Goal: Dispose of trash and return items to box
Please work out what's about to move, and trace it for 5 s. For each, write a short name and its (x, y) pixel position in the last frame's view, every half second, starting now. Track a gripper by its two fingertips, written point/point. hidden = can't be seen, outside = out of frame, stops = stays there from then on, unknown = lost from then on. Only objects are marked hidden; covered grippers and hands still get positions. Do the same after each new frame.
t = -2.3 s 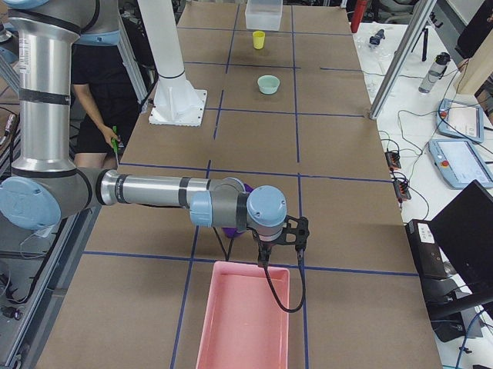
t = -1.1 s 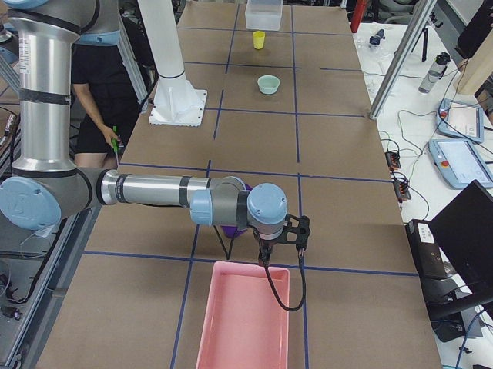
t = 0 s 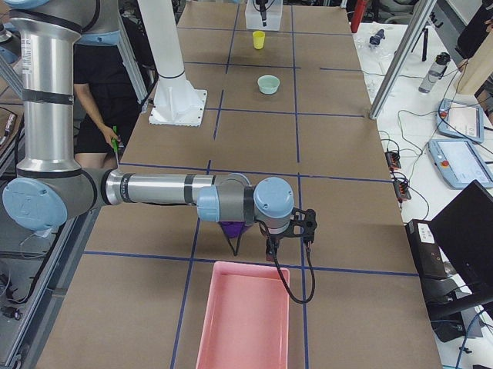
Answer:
yellow cup: (259, 40) (259, 40) (259, 40) (259, 40) (261, 38) (263, 36) (265, 31) (267, 27) hidden hidden hidden
robot's left gripper: (264, 24)/(264, 29) (260, 30)/(261, 36) (259, 33)/(260, 39) (260, 37)/(260, 40) (261, 38)/(261, 38) (263, 35)/(263, 35) (265, 31)/(265, 31) (267, 26)/(267, 26) (272, 18)/(272, 19) (278, 3)/(278, 3) outside
robot's right gripper: (276, 225)/(273, 254) (277, 224)/(274, 252) (278, 223)/(275, 251) (279, 222)/(275, 250) (279, 222)/(276, 250) (279, 214)/(275, 241) (272, 206)/(269, 230) (262, 197)/(261, 219) (255, 194)/(255, 214) (249, 194)/(250, 213) (246, 201)/(247, 213)

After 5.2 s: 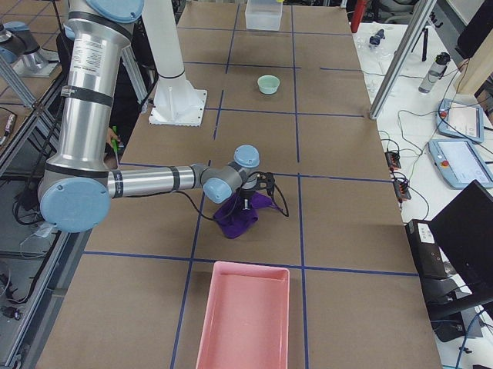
purple cloth: (240, 211) (241, 211) (242, 207) (246, 195) (250, 188) (254, 183) (257, 189) (258, 193) (258, 196) (258, 205) (256, 242)
robot's left gripper: outside outside outside outside outside (269, 10)/(269, 11) (267, 14)/(267, 14) (266, 13)/(266, 15) (268, 7)/(266, 13) outside outside
robot's right gripper: (246, 206)/(246, 208) (245, 197)/(245, 197) (250, 178)/(250, 178) (254, 170)/(254, 171) (259, 165)/(259, 166) (263, 162)/(263, 163) (265, 167)/(265, 168) (266, 170)/(266, 171) (267, 172)/(267, 172) (268, 179)/(268, 180) (272, 214)/(272, 214)

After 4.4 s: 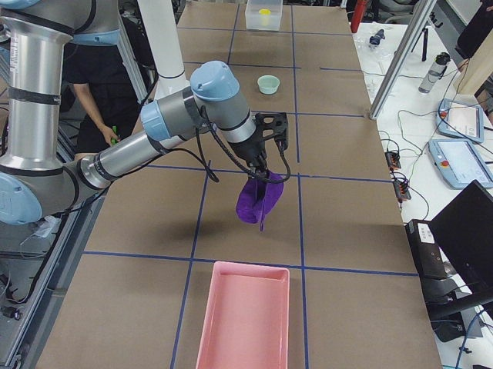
purple cloth: (259, 198) (256, 236) (253, 273) (251, 303) (250, 319) stops
robot's left gripper: outside outside outside (282, 4)/(283, 9) (275, 23)/(276, 26) (268, 39)/(270, 42) (264, 57)/(267, 61) (261, 72)/(264, 78) (261, 77)/(265, 84) (263, 80)/(264, 84) (265, 79)/(265, 80)
robot's right gripper: (267, 177)/(267, 178) (271, 206)/(271, 206) (266, 253)/(266, 254) (256, 281)/(256, 282) (259, 272)/(261, 297) (268, 248)/(266, 281) (273, 226)/(271, 259) (273, 219)/(273, 249) (272, 216)/(273, 245) stops

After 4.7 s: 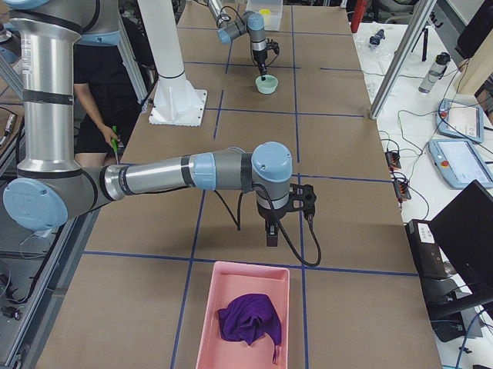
pale green bowl: (267, 84) (272, 74) (281, 59) (284, 40) (287, 22) (290, 5) hidden hidden hidden (266, 8) (266, 8)
robot's left gripper: (264, 82)/(264, 82) (266, 76)/(267, 76) (279, 57)/(279, 57) (286, 40)/(286, 41) (291, 18)/(291, 19) (287, 3)/(287, 3) outside outside outside outside outside
robot's right gripper: (273, 214)/(273, 242) (273, 213)/(274, 241) (272, 216)/(272, 244) (279, 223)/(281, 250) (284, 222)/(283, 249) (281, 220)/(281, 247) (282, 219)/(282, 246) stops

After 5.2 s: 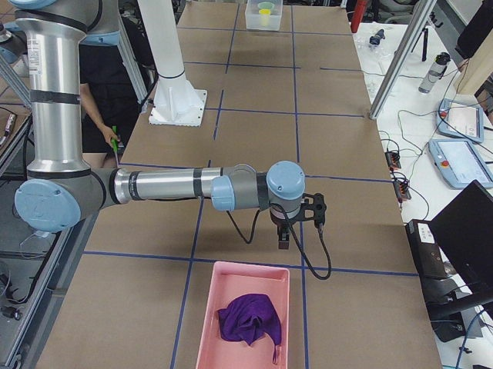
robot's left gripper: outside outside outside outside outside/(279, 0) outside stops

